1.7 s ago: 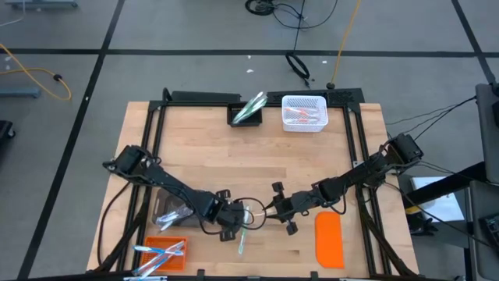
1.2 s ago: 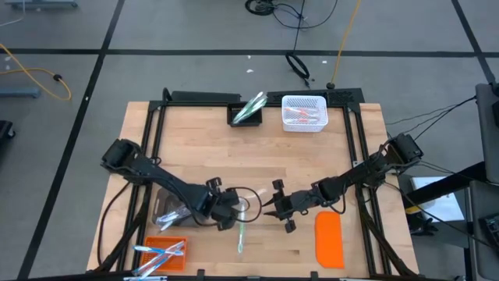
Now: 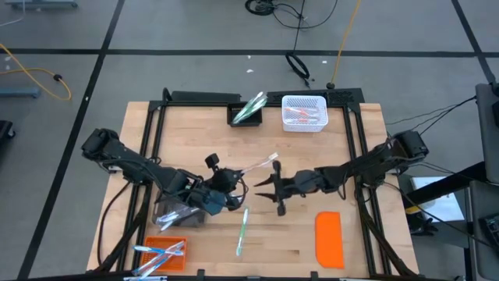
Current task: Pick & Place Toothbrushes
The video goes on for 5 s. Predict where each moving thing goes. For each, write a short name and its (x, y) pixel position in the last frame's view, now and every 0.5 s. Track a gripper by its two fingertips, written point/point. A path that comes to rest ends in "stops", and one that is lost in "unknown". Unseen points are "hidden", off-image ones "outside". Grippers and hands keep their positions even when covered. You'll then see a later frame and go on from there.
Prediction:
wrapped pink toothbrush: (260, 164) (260, 163) (260, 163) (260, 164) (260, 164) (260, 163) (260, 165) (258, 163) (261, 149) (281, 119) (303, 110)
robot's right gripper: (255, 195)/(254, 188) (258, 177)/(258, 170) (262, 168)/(262, 161) (264, 171)/(263, 163) (264, 171)/(263, 160) (264, 167)/(263, 157) (263, 164)/(263, 162) (263, 165)/(263, 164) (265, 154)/(265, 154) (280, 122)/(280, 122) (302, 102)/(303, 102)

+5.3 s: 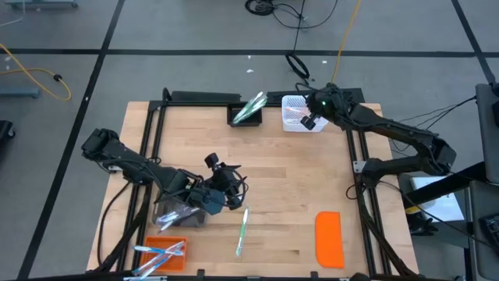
robot's right gripper: (309, 102)/(310, 101) (309, 108)/(310, 106) (307, 109)/(312, 102) (303, 110)/(309, 103) (288, 123)/(292, 114) (279, 146)/(281, 137) (269, 177)/(268, 167) (254, 197)/(253, 187) (242, 203)/(241, 194) (236, 206)/(236, 196) (236, 202)/(235, 193)

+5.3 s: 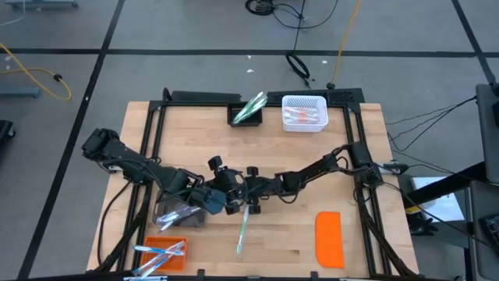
wrapped blue toothbrush: hidden hidden hidden (230, 178) (249, 159) (263, 150) (271, 153) (277, 159) stops
robot's left gripper: (244, 173)/(248, 183) (244, 173)/(248, 183) (244, 173)/(248, 183) (243, 173)/(247, 183) (244, 173)/(248, 183) (244, 168)/(248, 179) (254, 164)/(259, 175) (261, 154)/(266, 166) (271, 155)/(274, 169) (273, 152)/(275, 167) (276, 148)/(279, 162)
robot's right gripper: (237, 197)/(237, 188) (239, 195)/(239, 191) (240, 187)/(240, 186) (250, 178)/(250, 178) (269, 165)/(269, 164) (283, 156)/(283, 156) (292, 160)/(292, 159) (296, 164)/(296, 163) stops

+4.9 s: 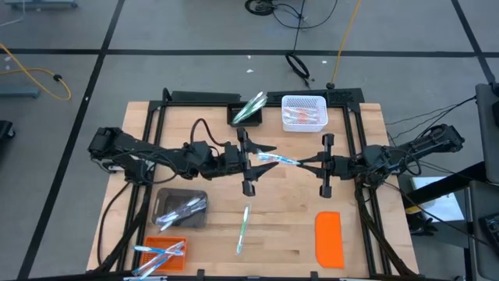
wrapped blue toothbrush: (279, 158) (279, 158) (279, 158) (280, 159) (280, 161) (276, 168) (268, 178) (247, 197) (226, 217) (199, 237) (169, 252)
robot's left gripper: (276, 148)/(278, 162) (277, 150)/(279, 165) (277, 150)/(279, 165) (278, 155)/(278, 160) (278, 158)/(278, 159) (279, 160)/(279, 161) (275, 173)/(275, 173) (252, 192)/(252, 193) (231, 209)/(231, 209) (207, 224)/(207, 224) (177, 232)/(177, 232)
robot's right gripper: (298, 163)/(298, 162) (298, 163)/(298, 162) (298, 163)/(298, 162) (298, 163)/(298, 162) (297, 164)/(298, 162) (297, 169)/(298, 157) (296, 174)/(297, 156) stops

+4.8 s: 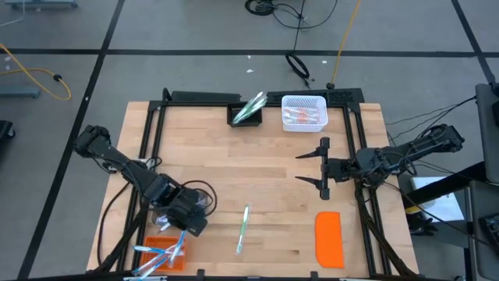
wrapped blue toothbrush: (178, 247) (159, 259) (151, 265) (151, 264) (153, 261) stops
robot's left gripper: (188, 228)/(188, 228) (169, 240)/(169, 240) (162, 252)/(162, 252) (162, 250)/(164, 252) (161, 249)/(164, 252) (166, 246)/(169, 250) (170, 243)/(173, 246) (188, 238)/(192, 241) (230, 229)/(232, 231) (238, 215)/(241, 216) (240, 215)/(243, 216)

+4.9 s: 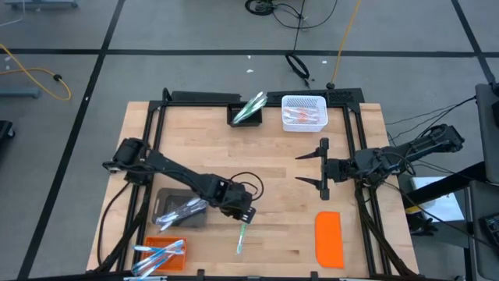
wrapped green toothbrush: (243, 229) (241, 228) (240, 228) (242, 221) (251, 206) (260, 191) (270, 177) (275, 168) stops
robot's left gripper: (239, 215)/(242, 216) (244, 219)/(247, 221) (243, 221)/(243, 221) (247, 214)/(247, 214) (256, 195)/(256, 196) (273, 180)/(273, 180) (276, 167)/(276, 167) (279, 165)/(279, 165) stops
robot's right gripper: (295, 177)/(296, 159) (295, 177)/(296, 159) (295, 177)/(296, 159) (296, 177)/(296, 159) (296, 177)/(296, 160) (291, 176)/(292, 159) (286, 170)/(288, 153) (278, 168)/(280, 151) (278, 167)/(280, 151) (279, 161)/(279, 158) (279, 160)/(279, 160)

